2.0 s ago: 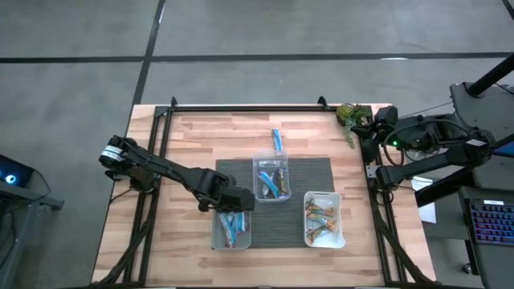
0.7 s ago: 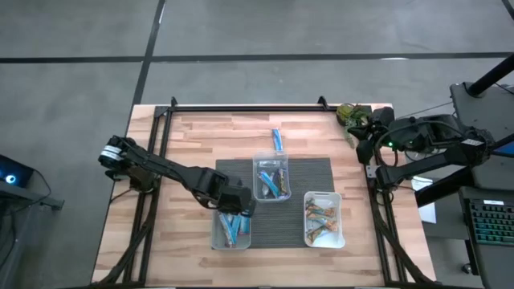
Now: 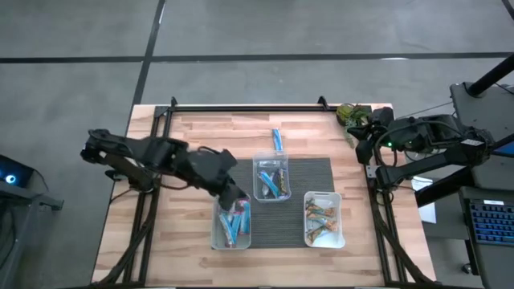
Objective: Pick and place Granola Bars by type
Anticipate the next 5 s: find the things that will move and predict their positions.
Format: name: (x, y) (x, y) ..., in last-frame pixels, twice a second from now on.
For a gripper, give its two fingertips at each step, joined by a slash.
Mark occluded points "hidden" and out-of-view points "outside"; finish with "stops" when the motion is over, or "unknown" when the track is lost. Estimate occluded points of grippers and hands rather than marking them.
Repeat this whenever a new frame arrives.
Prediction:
robot's left gripper: (245, 196)/(245, 196) (225, 183)/(225, 183) (227, 155)/(227, 155) (219, 133)/(219, 133) (216, 123)/(216, 123) (205, 125)/(205, 125) (199, 128)/(199, 128) stops
robot's right gripper: (348, 130)/(348, 130) (348, 130)/(348, 130) (348, 130)/(348, 130) (348, 130)/(348, 130) (348, 130)/(348, 130) (347, 130)/(347, 130) (338, 120)/(338, 120) (331, 96)/(331, 96) (312, 78)/(312, 78) (297, 84)/(303, 82) (285, 95)/(298, 92)

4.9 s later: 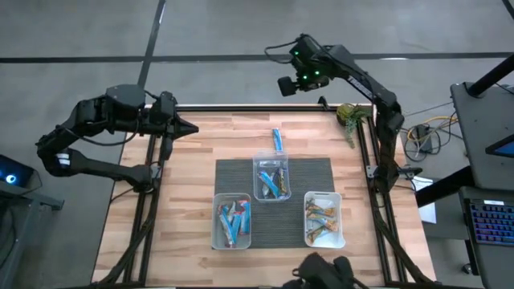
robot's right gripper: (287, 93)/(299, 90) (279, 107)/(292, 103) (273, 108)/(287, 107) (269, 127)/(283, 125) (272, 134)/(285, 133) (273, 131)/(286, 131) (271, 131)/(284, 131) (270, 132)/(283, 132) stops

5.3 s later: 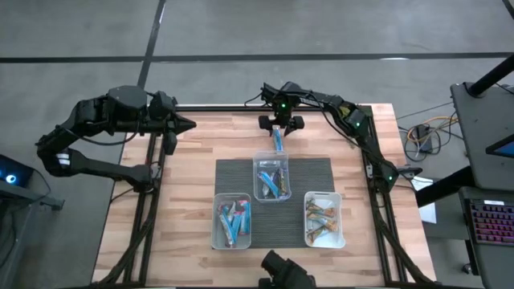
blue granola bar: (277, 140) (278, 140) (279, 140) (278, 140) (279, 138) (279, 126) (290, 120) (303, 146) (316, 180) (323, 206) (333, 225)
robot's left gripper: (196, 125)/(196, 125) (196, 125)/(196, 125) (196, 125)/(196, 125) (196, 125)/(196, 125) (196, 125)/(196, 125) (196, 125)/(196, 125) (196, 125)/(196, 125) (196, 128)/(196, 128) (196, 130)/(196, 130) (196, 133)/(196, 133) (196, 135)/(196, 135)
robot's right gripper: (270, 136)/(283, 136) (273, 138)/(281, 138) (274, 138)/(280, 138) (276, 138)/(278, 138) (276, 136)/(278, 136) (276, 122)/(278, 122) (284, 107)/(286, 107) (292, 120)/(293, 119) (304, 164)/(305, 163) (314, 193)/(316, 192) (329, 212)/(331, 211)

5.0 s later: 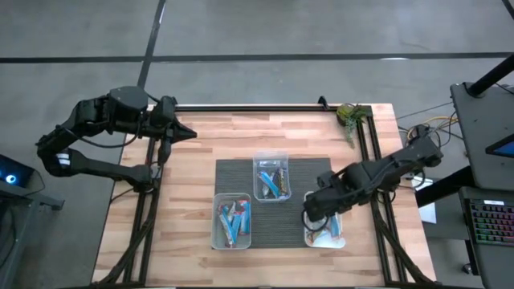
blue granola bar: (333, 225) (328, 228) (323, 229) (322, 230) (323, 228) (326, 230) stops
robot's right gripper: (329, 212)/(331, 211) (325, 215)/(328, 215) (319, 219)/(322, 219) (319, 219)/(322, 218) (318, 219)/(323, 219) (316, 219)/(326, 218) (316, 219)/(325, 218) (317, 220)/(318, 220) (315, 219)/(315, 219) (301, 185)/(301, 185) (305, 162)/(305, 162)

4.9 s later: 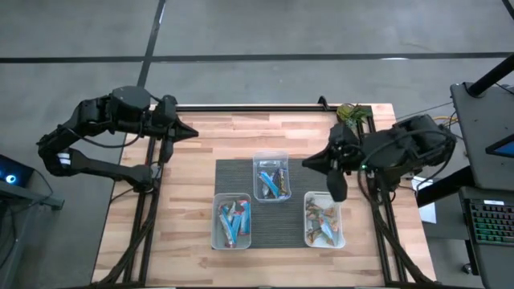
robot's left gripper: (198, 134)/(198, 134) (200, 127)/(200, 127) (206, 114)/(206, 114) (207, 119)/(207, 119) (210, 138)/(210, 138) (215, 155)/(215, 155) (208, 157)/(208, 157) (204, 158)/(204, 158) (205, 159)/(205, 159) (205, 159)/(205, 159) (199, 159)/(199, 159)
robot's right gripper: (304, 164)/(304, 164) (307, 145)/(307, 145) (331, 127)/(331, 127) (335, 131)/(335, 131) (327, 142)/(327, 142) (323, 144)/(323, 144) (328, 147)/(328, 147) (325, 154)/(325, 154) (319, 162)/(319, 162) stops

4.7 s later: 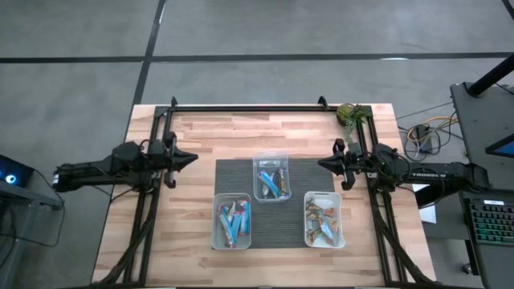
robot's left gripper: (203, 159)/(203, 159) (197, 159)/(197, 159) (199, 159)/(199, 159) (203, 162)/(203, 162) (205, 164)/(205, 164) (205, 165)/(205, 165) (205, 174)/(205, 174) stops

